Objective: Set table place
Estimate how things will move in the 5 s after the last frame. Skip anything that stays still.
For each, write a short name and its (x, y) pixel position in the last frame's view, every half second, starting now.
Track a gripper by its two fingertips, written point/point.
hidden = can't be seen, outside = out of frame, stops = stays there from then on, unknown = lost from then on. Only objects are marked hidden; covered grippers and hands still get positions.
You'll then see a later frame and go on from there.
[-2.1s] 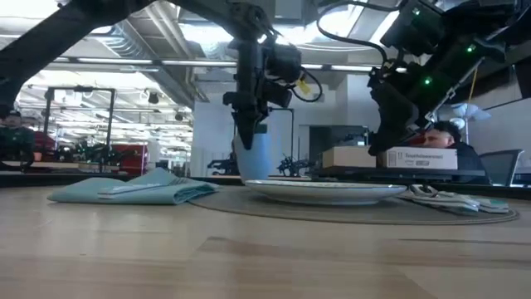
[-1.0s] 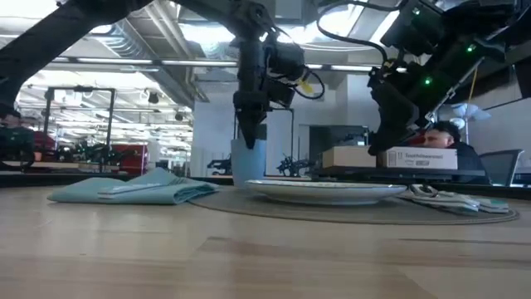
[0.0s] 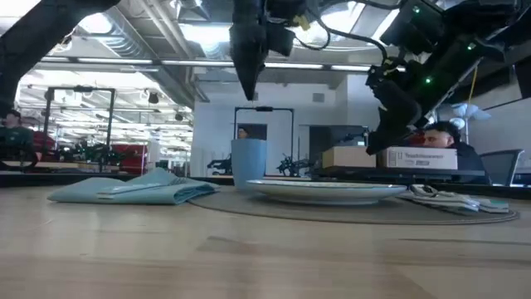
left gripper: (250, 100)/(251, 100) (247, 43)/(249, 45) (273, 23)/(277, 22) (284, 15)/(290, 13) (247, 31)/(252, 28) (202, 33)/(201, 30) (204, 8)/(190, 30) (202, 4)/(178, 42) (199, 0)/(173, 38) (198, 2)/(173, 40) (197, 4)/(173, 42)
right gripper: (368, 151)/(371, 154) (344, 123)/(347, 125) (321, 87)/(324, 90) (316, 82)/(318, 86) (320, 90)/(322, 94) (303, 100)/(305, 103) (281, 115)/(285, 117) (260, 122)/(269, 127) (262, 140)/(270, 146) (256, 142)/(265, 146) (264, 149)/(271, 152)

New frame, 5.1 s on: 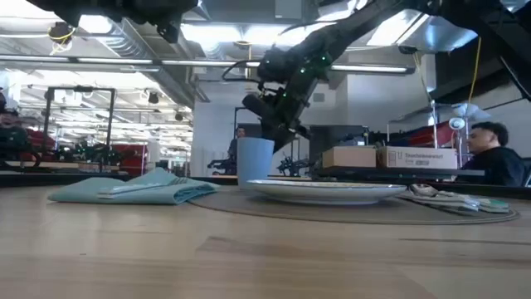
light blue cup: (254, 164) (270, 162) (313, 147) (330, 133) (345, 135) (358, 147) (371, 159) (379, 166) stops
right gripper: (265, 150)/(272, 153) (283, 148)/(289, 150) (322, 134)/(328, 135) (338, 119)/(344, 120) (352, 120)/(358, 121) (366, 133)/(371, 134) (379, 145)/(385, 146) (385, 152)/(391, 153) (385, 152)/(391, 152) (382, 151)/(393, 152) (379, 140)/(387, 140)

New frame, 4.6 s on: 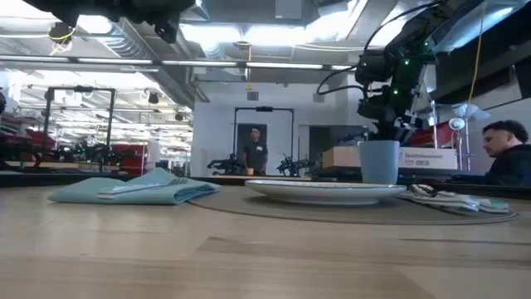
left gripper: (195, 2)/(172, 42) (195, 3)/(172, 43) (201, 25)/(175, 59) (210, 59)/(183, 82) (218, 104)/(202, 109) (221, 156)/(214, 152) (218, 181)/(214, 177) (212, 188)/(210, 184) (205, 195)/(207, 191) (197, 199)/(200, 194) (215, 157)/(215, 153)
right gripper: (382, 151)/(394, 152) (378, 137)/(386, 137) (361, 117)/(367, 118) (342, 105)/(346, 108) (345, 110)/(348, 113) (349, 115)/(352, 117) (348, 115)/(352, 117) (348, 115)/(352, 118) (348, 115)/(352, 118) (349, 116)/(352, 118) (348, 106)/(351, 108)

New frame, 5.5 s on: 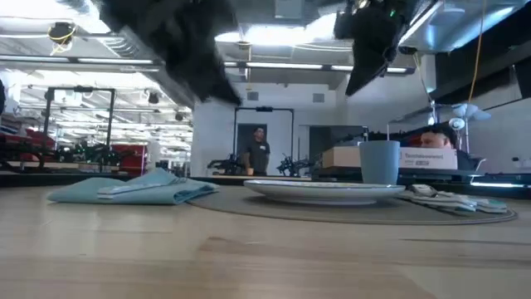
left gripper: (240, 104)/(235, 101) (201, 79)/(187, 91) (162, 53)/(139, 80) (142, 48)/(116, 82) (136, 56)/(111, 93) (136, 64)/(110, 98) (141, 71)/(111, 102) (141, 67)/(111, 99) (137, 66)/(111, 98) (136, 70)/(111, 101) (135, 64)/(110, 96)
right gripper: (346, 94)/(349, 96) (368, 75)/(385, 88) (390, 56)/(420, 81) (403, 59)/(436, 91) (410, 75)/(439, 113) (416, 73)/(442, 112) (418, 69)/(444, 108) (416, 75)/(444, 111) (414, 85)/(444, 115) (411, 94)/(444, 118) (412, 83)/(445, 110)

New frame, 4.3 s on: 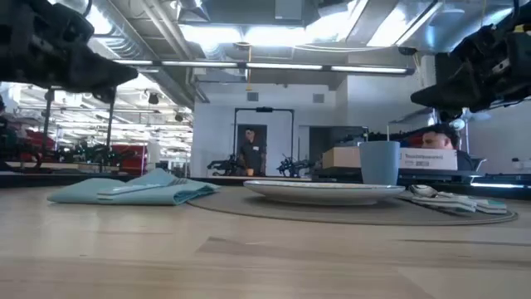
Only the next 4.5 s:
right gripper: (411, 98)/(444, 121) (412, 87)/(445, 113) (412, 82)/(446, 109) stops

